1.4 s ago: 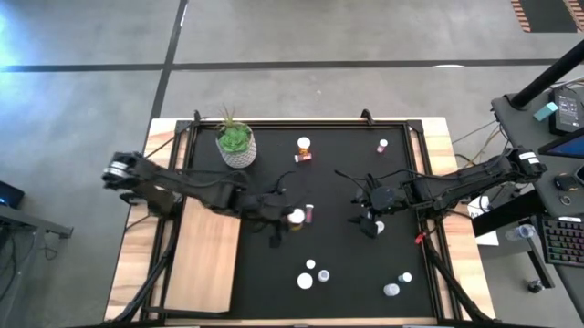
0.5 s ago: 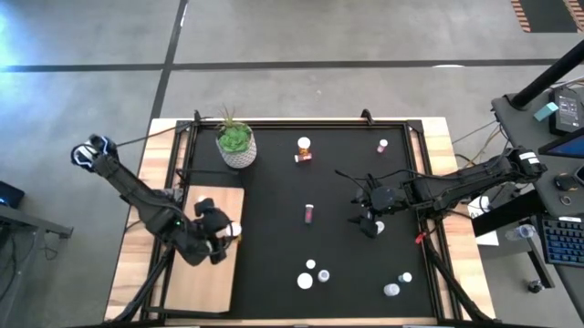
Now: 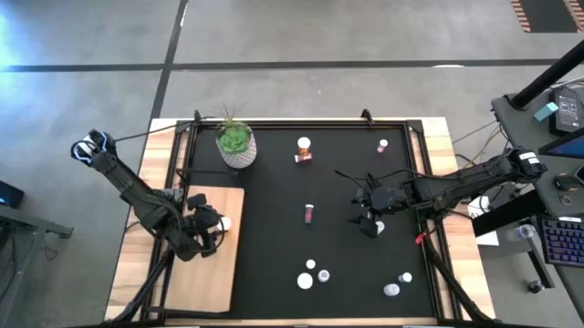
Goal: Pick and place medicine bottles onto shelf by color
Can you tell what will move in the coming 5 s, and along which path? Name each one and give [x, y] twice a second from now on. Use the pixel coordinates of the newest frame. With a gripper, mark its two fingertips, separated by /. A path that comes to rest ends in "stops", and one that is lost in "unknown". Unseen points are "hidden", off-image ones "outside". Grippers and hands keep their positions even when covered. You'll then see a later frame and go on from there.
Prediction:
left gripper: [228, 221]/[223, 233] [225, 224]/[220, 236] [222, 226]/[217, 238] [220, 224]/[219, 239] [220, 222]/[219, 240] [223, 222]/[219, 240] [224, 221]/[219, 238] [224, 222]/[219, 238] [222, 223]/[218, 237] [216, 220]/[211, 234] [209, 216]/[204, 230]

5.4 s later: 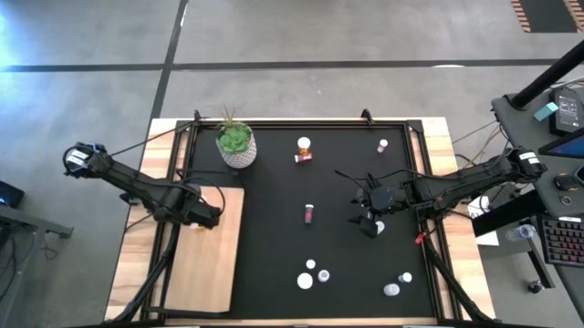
left gripper: [203, 215]/[200, 229] [204, 212]/[200, 228] [204, 210]/[201, 228] [205, 204]/[202, 224] [231, 201]/[227, 224] [272, 217]/[264, 240] [311, 244]/[298, 264] [310, 253]/[297, 275] [311, 253]/[297, 274] [314, 254]/[302, 274] [317, 256]/[305, 274]

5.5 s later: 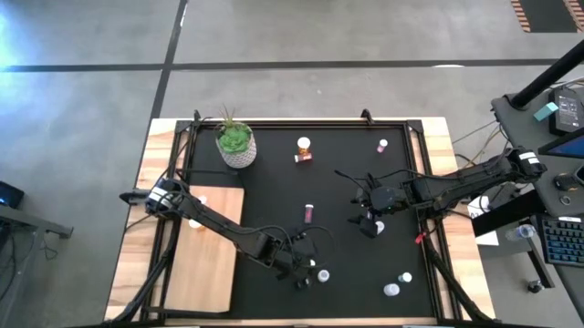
small dark bottle with white cap: [310, 265] [310, 265] [310, 265] [310, 265] hidden hidden hidden [247, 241] [208, 245] [196, 244] [195, 243]
left gripper: [317, 257]/[306, 274] [316, 259]/[307, 273] [315, 261]/[309, 271] [315, 262]/[309, 271] [314, 262]/[309, 270] [312, 256]/[307, 264] [294, 243]/[290, 251] [252, 239]/[247, 246] [213, 242]/[208, 250] [199, 240]/[196, 248] [197, 239]/[198, 246]

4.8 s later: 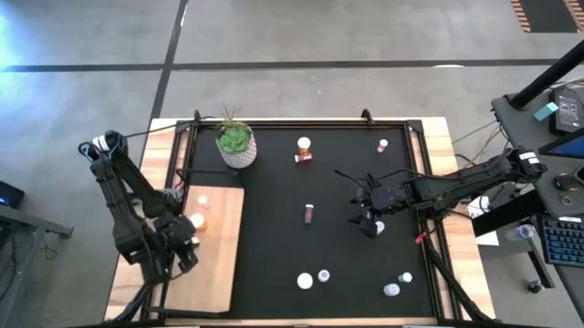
left gripper: [198, 239]/[198, 246] [196, 239]/[197, 247] [195, 239]/[197, 248] [191, 235]/[197, 247] [194, 222]/[201, 236] [225, 208]/[229, 223] [276, 206]/[276, 224] [298, 204]/[303, 221] [301, 187]/[308, 200] [302, 190]/[309, 203] [304, 192]/[310, 206]
right gripper: [350, 202]/[347, 220] [350, 202]/[347, 220] [350, 202]/[347, 220] [350, 202]/[346, 220] [350, 202]/[346, 220] [350, 201]/[346, 220] [349, 199]/[346, 219] [348, 196]/[344, 215] [339, 196]/[333, 209] [358, 206]/[349, 220] [373, 212]/[370, 227]

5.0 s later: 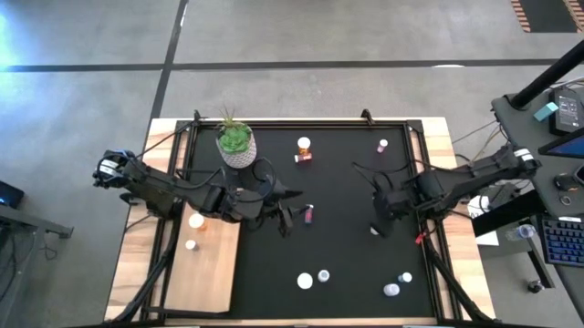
white medicine bottle: [378, 228] hidden hidden hidden hidden [314, 236] [305, 236] stops
left gripper: [304, 192]/[310, 206] [304, 194]/[310, 207] [304, 195]/[309, 209] [300, 198]/[304, 212] [293, 202]/[296, 217] [286, 206]/[288, 221] [282, 214]/[281, 229] [279, 216]/[277, 232] [280, 219]/[279, 236] [294, 222]/[293, 240] [306, 225]/[304, 243]
right gripper: [373, 212]/[370, 227] [373, 217]/[372, 230] [372, 222]/[375, 234] [359, 225]/[363, 237] [337, 228]/[341, 239] [315, 230]/[318, 242] [302, 230]/[305, 243] [302, 227]/[307, 244] [314, 226]/[320, 246] [335, 231]/[341, 249] [352, 234]/[358, 252]

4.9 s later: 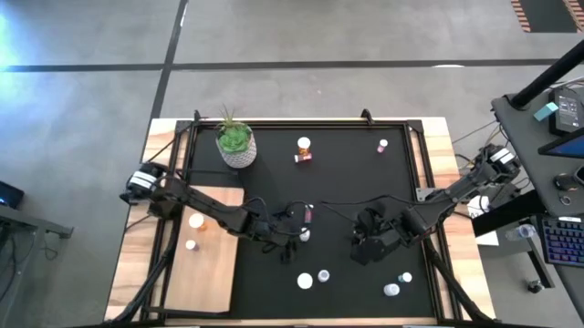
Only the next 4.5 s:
white medicine bottle: [304, 234] [304, 234] [305, 234] [300, 239] [280, 250] [240, 268] [213, 280] [208, 285] stops
left gripper: [306, 225]/[304, 243] [307, 227]/[305, 242] [308, 229]/[306, 241] [304, 234]/[301, 246] [284, 245]/[281, 257] [245, 264]/[238, 274] [219, 277]/[210, 286] [214, 281]/[205, 289] stops

